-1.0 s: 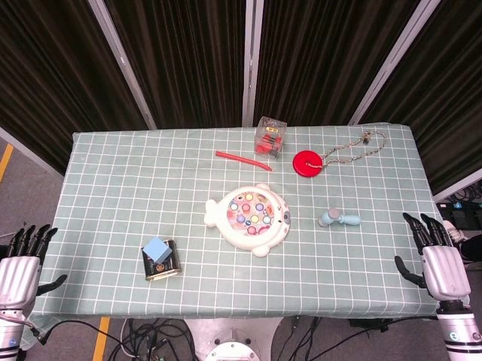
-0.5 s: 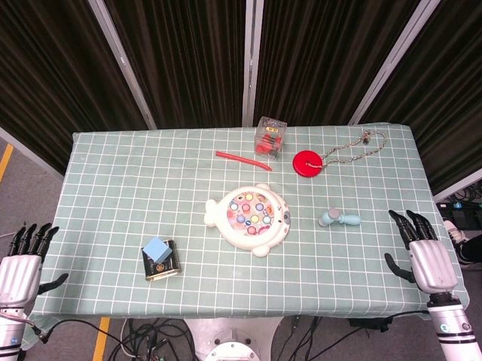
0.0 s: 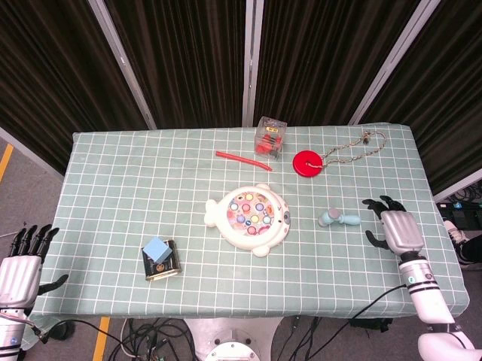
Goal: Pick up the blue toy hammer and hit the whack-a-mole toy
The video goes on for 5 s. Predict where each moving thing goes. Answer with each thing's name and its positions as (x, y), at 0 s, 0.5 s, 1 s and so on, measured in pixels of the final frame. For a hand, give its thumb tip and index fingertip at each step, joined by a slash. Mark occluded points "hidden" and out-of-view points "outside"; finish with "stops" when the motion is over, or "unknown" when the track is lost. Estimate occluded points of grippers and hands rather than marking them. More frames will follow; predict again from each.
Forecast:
blue toy hammer: (337, 218) (337, 218) (337, 218) (337, 218) (337, 218) (340, 219) (331, 212) (296, 206) (270, 210) (271, 213) (280, 215)
right robot hand: (367, 231)/(363, 202) (343, 223)/(339, 205) (336, 221)/(331, 208) (335, 221)/(331, 208) (335, 222)/(332, 209) (338, 222)/(335, 210) (330, 215)/(326, 202) (296, 209)/(289, 196) (269, 213)/(261, 199) (271, 216)/(262, 202) (280, 218)/(272, 204)

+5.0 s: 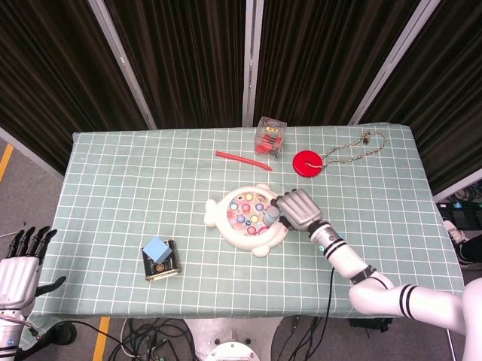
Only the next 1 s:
blue toy hammer: (281, 215) (302, 207) (323, 213)
right robot hand: (281, 218)/(273, 204) (302, 210)/(296, 196) (322, 217)/(319, 203)

